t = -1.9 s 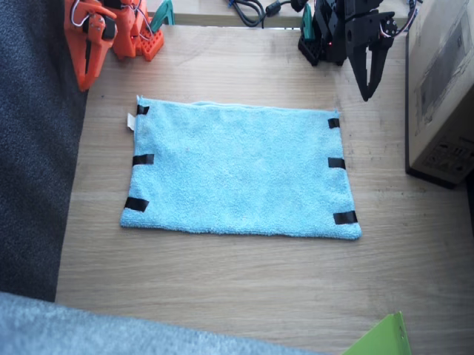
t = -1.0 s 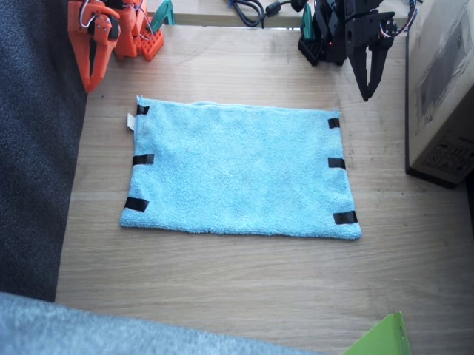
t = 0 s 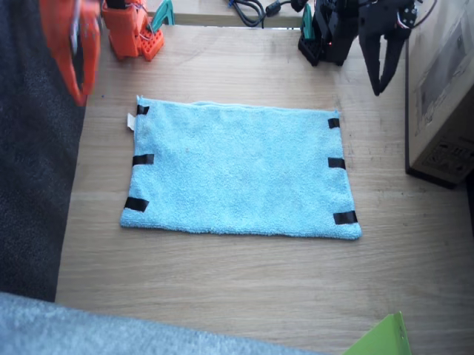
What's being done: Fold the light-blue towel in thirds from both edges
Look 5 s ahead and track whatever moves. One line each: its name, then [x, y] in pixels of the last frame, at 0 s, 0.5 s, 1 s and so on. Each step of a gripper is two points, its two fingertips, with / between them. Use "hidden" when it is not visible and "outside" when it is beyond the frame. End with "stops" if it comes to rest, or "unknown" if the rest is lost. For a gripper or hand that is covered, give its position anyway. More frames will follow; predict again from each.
left gripper: [80, 105]/[84, 103] [112, 137]/[124, 133] [122, 145]/[140, 140] [127, 147]/[147, 141] [128, 148]/[147, 142] [128, 149]/[147, 142] [129, 149]/[147, 142] [129, 149]/[147, 142] [130, 150]/[147, 143] [133, 149]/[143, 145] [134, 149]/[141, 146]
right gripper: [376, 96]/[379, 94] [364, 129]/[376, 129] [358, 131]/[374, 132] [352, 131]/[371, 133] [346, 136]/[365, 139] [340, 141]/[359, 144] [335, 145]/[354, 149] [331, 147]/[350, 151] [330, 147]/[347, 151] [330, 146]/[340, 146] [329, 143]/[337, 141]

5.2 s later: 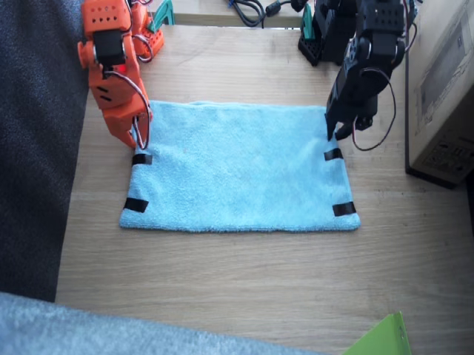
light-blue towel: [238, 168] [240, 167] [249, 167] [258, 167] [264, 168] [266, 168] [266, 167] [266, 167] [262, 166] [252, 167] [243, 166]
left gripper: [134, 149]/[141, 146] [139, 138]/[145, 135] [161, 134]/[167, 130] [184, 130]/[188, 126] [204, 131]/[208, 127] [208, 134]/[215, 128] [190, 141]/[205, 127] [175, 143]/[196, 126] [165, 138]/[187, 121] [148, 132]/[173, 117] [118, 135]/[146, 123]
right gripper: [329, 141]/[336, 139] [331, 143]/[338, 142] [331, 143]/[338, 141] [331, 142]/[338, 141] [331, 142]/[338, 140] [330, 139]/[337, 138] [329, 135]/[336, 134] [326, 125]/[333, 125] [311, 115]/[318, 116] [285, 116]/[291, 119] [267, 125]/[272, 128]

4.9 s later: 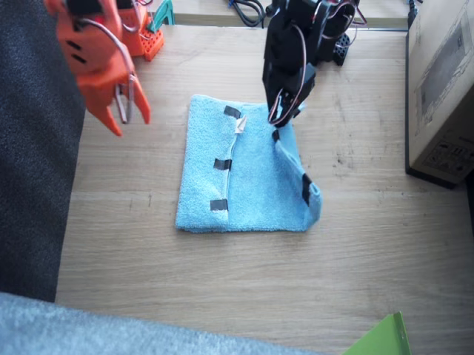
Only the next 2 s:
left gripper: [120, 135]/[147, 124] [109, 133]/[139, 122] [111, 125]/[141, 114] [116, 119]/[121, 117] [107, 109]/[110, 107]
right gripper: [272, 124]/[277, 127] [249, 127]/[254, 131] [247, 115]/[267, 140] [381, 87]/[386, 83] [355, 112]/[358, 109]

